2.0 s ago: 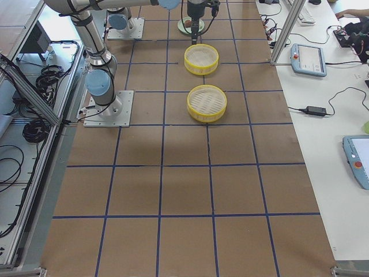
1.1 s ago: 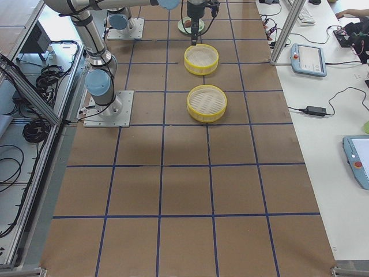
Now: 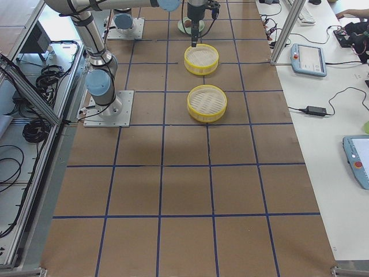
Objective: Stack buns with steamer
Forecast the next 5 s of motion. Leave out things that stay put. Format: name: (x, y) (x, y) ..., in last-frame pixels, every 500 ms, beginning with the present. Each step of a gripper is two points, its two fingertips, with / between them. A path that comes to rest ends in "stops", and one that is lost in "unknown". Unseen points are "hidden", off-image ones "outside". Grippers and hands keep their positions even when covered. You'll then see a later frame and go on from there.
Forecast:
yellow steamer basket: (207, 103) (207, 103) (207, 103) (207, 103) (207, 103) (206, 103) (205, 102) (207, 96) (208, 87) (207, 72) (205, 56)
white bun: hidden hidden hidden hidden (205, 23) (205, 37) (205, 49) hidden hidden hidden hidden
left gripper: (194, 47)/(194, 44) (204, 58)/(205, 54) (210, 77)/(210, 73) (211, 101)/(212, 97) (212, 117)/(213, 113) (211, 117)/(212, 114) (211, 117)/(211, 114) (213, 111)/(214, 109) (213, 102)/(213, 99) (209, 85)/(210, 83) (206, 69)/(206, 67)
right gripper: outside outside outside outside (205, 24)/(205, 21) (205, 38)/(205, 35) (205, 50)/(205, 47) (205, 48)/(205, 45) (205, 48)/(205, 44) outside outside

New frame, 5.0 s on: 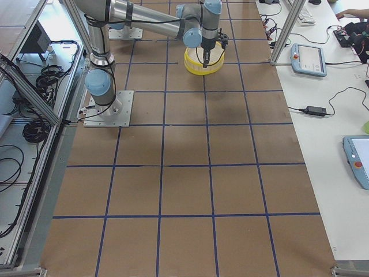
brown bun: hidden hidden hidden hidden hidden hidden hidden (204, 28) (204, 39) (203, 44) (202, 44)
left gripper: (205, 68)/(206, 65) (204, 66)/(204, 63) (202, 64)/(203, 61) (201, 62)/(201, 59) (201, 58)/(201, 55) (201, 54)/(202, 51) (199, 50)/(200, 46) (194, 44)/(194, 41) stops
right gripper: outside outside outside outside outside outside outside (203, 30)/(205, 27) (203, 40)/(206, 37) (202, 45)/(206, 43) (201, 42)/(207, 44)

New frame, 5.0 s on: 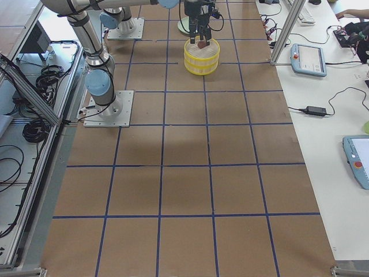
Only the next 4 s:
right gripper: (201, 42)/(208, 44) (205, 37)/(208, 35) outside outside outside outside outside outside outside

